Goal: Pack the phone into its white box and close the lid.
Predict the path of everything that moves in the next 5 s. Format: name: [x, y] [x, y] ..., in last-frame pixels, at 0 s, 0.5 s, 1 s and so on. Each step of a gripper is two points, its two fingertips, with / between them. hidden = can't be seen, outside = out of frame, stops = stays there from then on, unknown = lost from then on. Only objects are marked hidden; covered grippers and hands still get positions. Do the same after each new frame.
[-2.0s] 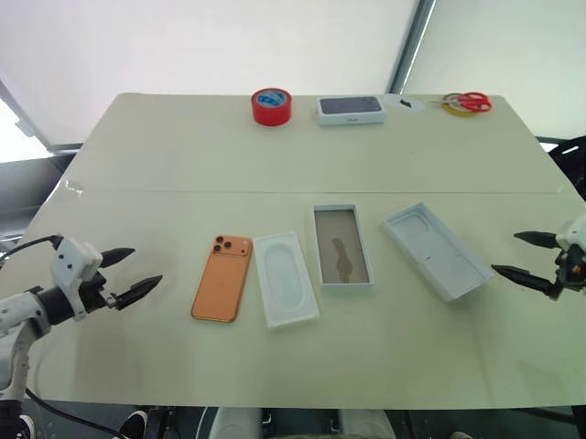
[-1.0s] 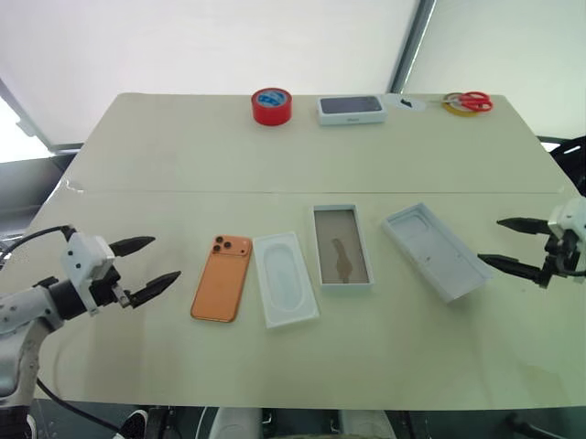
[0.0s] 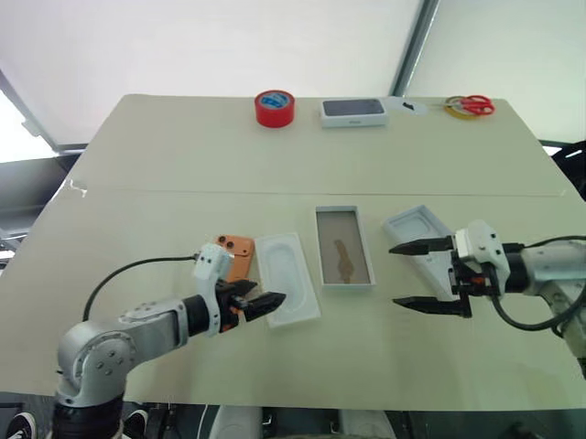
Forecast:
white insert tray: [287, 279] [291, 278] [295, 277] [299, 278] [292, 267] [276, 242] [294, 230] [320, 230] [338, 242] [342, 250] [339, 251]
white box base: [343, 248] [349, 249] [349, 249] [349, 249] [349, 249] [348, 248] [334, 256] stops
left gripper: [257, 284]/[286, 295] [287, 288]/[301, 284] [286, 280]/[295, 274] [283, 282]/[287, 278] [274, 271]/[276, 269] [257, 247]/[259, 245] [276, 235]/[278, 232] [299, 234]/[302, 231] [319, 244]/[322, 242] [330, 241]/[336, 238] [262, 211]/[280, 219]
right gripper: [388, 251]/[392, 300] [389, 242]/[389, 289] [391, 239]/[388, 285] [390, 237]/[387, 283] [362, 263]/[362, 305] [339, 278]/[339, 288] [330, 290]/[326, 297] [361, 248]/[360, 284] [385, 235]/[378, 268] [390, 225]/[381, 257] [356, 221]/[354, 227]

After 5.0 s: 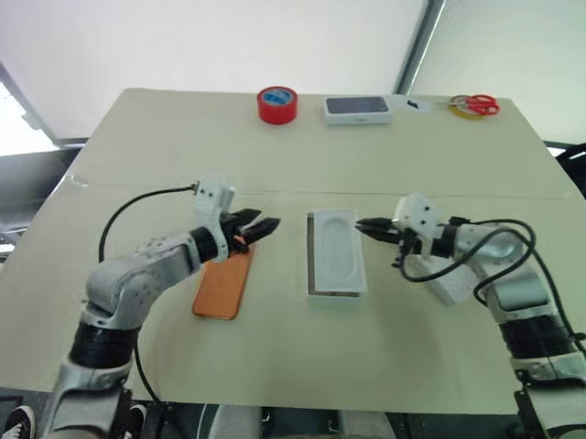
orange phone: [224, 275] [224, 275] [219, 278] [219, 278] [221, 277] [218, 278] [218, 278] [226, 277] [236, 272] [235, 269] [236, 266]
white insert tray: [339, 251] [339, 251] [327, 254] stops
white box base: [332, 257] [332, 257] [327, 257] stops
left gripper: [262, 211]/[280, 219] [231, 216]/[247, 236] [227, 215]/[244, 235] [226, 213]/[243, 233] [225, 215]/[243, 234] [175, 248]/[189, 252] [190, 277]/[198, 275] [211, 275]/[219, 273] [224, 268]/[233, 264] [244, 271]/[256, 267] [244, 266]/[248, 263]
right gripper: [356, 221]/[354, 227] [331, 244]/[331, 246] [309, 265]/[309, 267] [316, 257]/[316, 259] [309, 252]/[309, 254] [266, 233]/[266, 235] [252, 276]/[252, 279] [250, 272]/[250, 274] [259, 267]/[259, 270] stops

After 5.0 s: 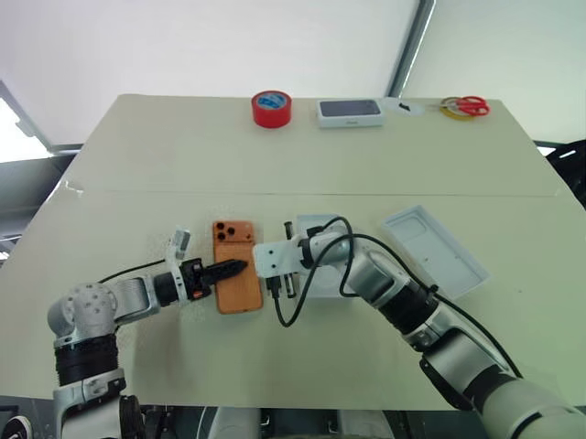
orange phone: [236, 266] [236, 253] [236, 240] [238, 228] [244, 220] [264, 225] [284, 230] [302, 235] [304, 239] [305, 240] [312, 245]
white insert tray: [322, 255] [323, 255] [324, 255] [322, 254] [309, 248] [308, 246] stops
white box base: [322, 258] [323, 258] [324, 258] [322, 257] [309, 250] [308, 248] [306, 246] [305, 244] [303, 244] [305, 244] [313, 247]
left gripper: [244, 266]/[248, 263] [245, 253]/[249, 250] [246, 241]/[250, 237] [248, 229]/[252, 225] [255, 221]/[259, 218] [274, 225]/[279, 221] [294, 228]/[298, 225] [315, 230]/[322, 227] [308, 235]/[317, 233] [293, 228]/[300, 226] [288, 230]/[293, 227]
right gripper: [256, 266]/[256, 269] [280, 273]/[282, 286] [304, 279]/[308, 303] [317, 285]/[321, 310] [309, 283]/[308, 289] [323, 266]/[320, 280] [337, 249]/[333, 271] [349, 235]/[342, 263] [343, 232]/[337, 260] [337, 230]/[331, 257] [342, 232]/[337, 254]

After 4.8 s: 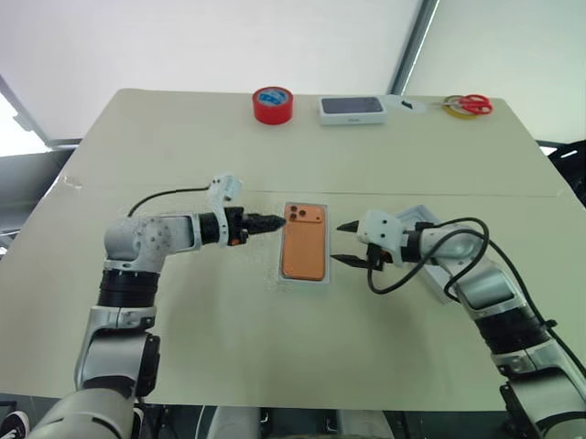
orange phone: [304, 241] [324, 250] [351, 262] [372, 273] [372, 273] [371, 272] [368, 271] stops
white box base: [305, 244] [325, 252] [352, 264] [373, 275] [372, 275] [371, 274] [368, 273] stops
white box lid with orange phone picture: [438, 253] [443, 256] [448, 259] [447, 258] [450, 253] [453, 249] [449, 246] [447, 244] [444, 241] [408, 201] [347, 194]
left gripper: [281, 223]/[287, 220] [299, 239]/[302, 238] [322, 258]/[324, 257] [340, 266]/[342, 265] [326, 247]/[328, 246] [285, 228]/[295, 251] [253, 236]/[267, 277] [247, 246]/[262, 290] [248, 246]/[266, 290] [250, 245]/[264, 277] [260, 244]/[265, 254]
right gripper: [336, 229]/[330, 256] [351, 237]/[349, 251] [373, 248]/[374, 252] [392, 254]/[394, 258] [396, 242]/[396, 245] [418, 222]/[401, 239] [431, 232]/[404, 254] [427, 249]/[401, 262] [420, 247]/[406, 254] [388, 207]/[385, 210] [337, 199]/[335, 202]

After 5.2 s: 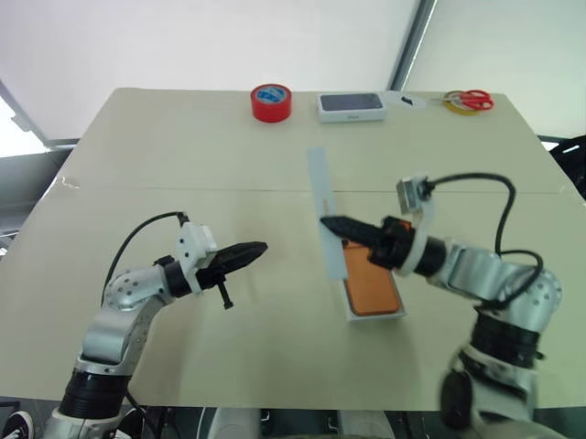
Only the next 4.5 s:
white box lid with orange phone picture: [328, 214] [307, 272] [318, 263] [360, 270] [364, 270] [375, 269] [375, 269] [375, 272] stops
left gripper: [266, 244]/[267, 246] [278, 253]/[280, 256] [306, 258]/[308, 261] [348, 244]/[350, 247] [318, 275]/[320, 278] [347, 265]/[349, 268] [341, 262]/[342, 263] [342, 262]/[343, 263] [350, 256]/[352, 258] [358, 251]/[360, 253]
right gripper: [322, 218]/[320, 219] [301, 273]/[299, 274] [314, 257]/[310, 257] [393, 230]/[388, 230] [397, 236]/[395, 238] [399, 244]/[397, 246] [402, 228]/[400, 230] [384, 250]/[383, 252] [382, 263]/[381, 266] [381, 276]/[380, 279]

